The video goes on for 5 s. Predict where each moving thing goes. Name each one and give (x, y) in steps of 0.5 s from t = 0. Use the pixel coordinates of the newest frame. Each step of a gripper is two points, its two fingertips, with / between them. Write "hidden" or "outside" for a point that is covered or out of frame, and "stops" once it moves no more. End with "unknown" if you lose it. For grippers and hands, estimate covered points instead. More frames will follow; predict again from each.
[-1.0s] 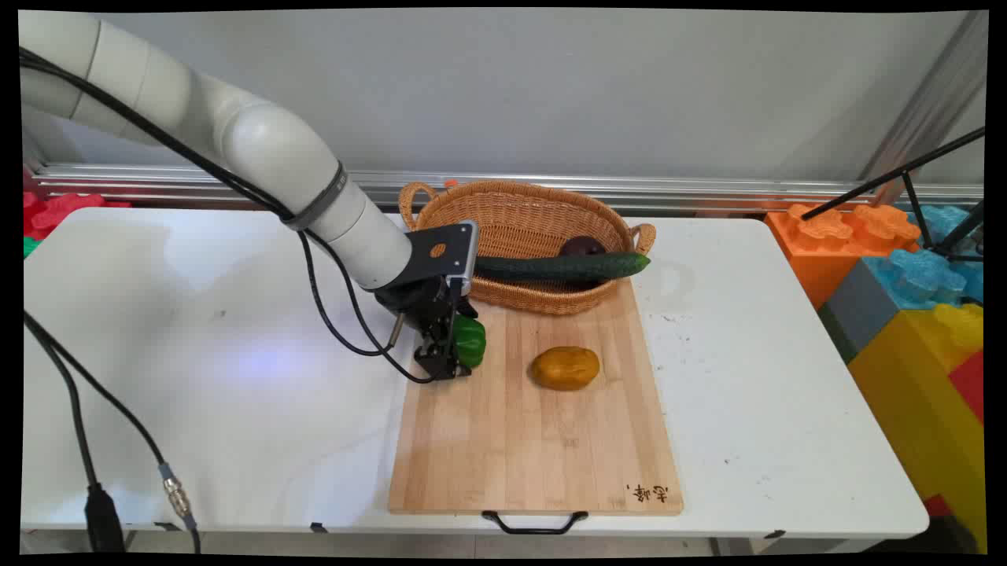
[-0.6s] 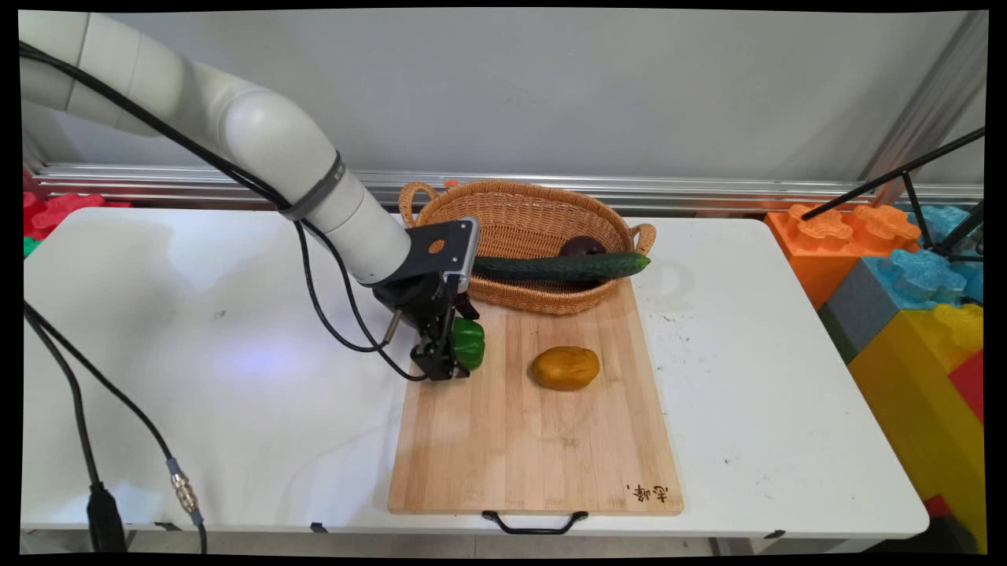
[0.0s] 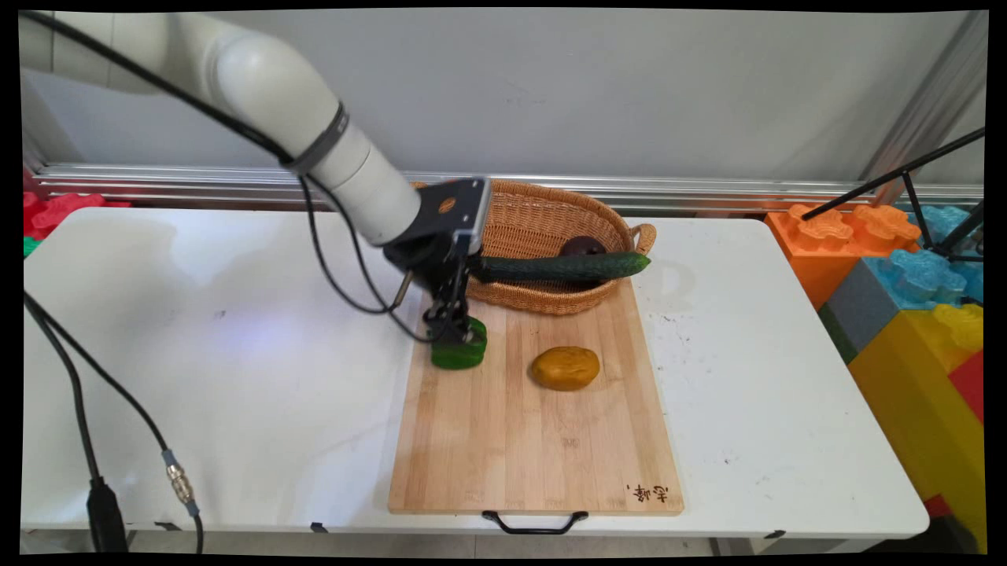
dark green cucumber: (551, 269) (551, 269) (551, 269) (553, 252) (555, 236) (562, 229) (578, 241) (578, 302) (564, 376) (554, 410) (551, 419)
black robot gripper: (461, 338)/(469, 285) (488, 280)/(496, 238) (514, 281)/(519, 244) (523, 268)/(526, 235) (531, 255)/(533, 226) (539, 252)/(540, 224) (547, 269)/(547, 237) (540, 333)/(539, 297) (525, 409)/(526, 369) (516, 443)/(519, 400) (512, 449)/(517, 404)

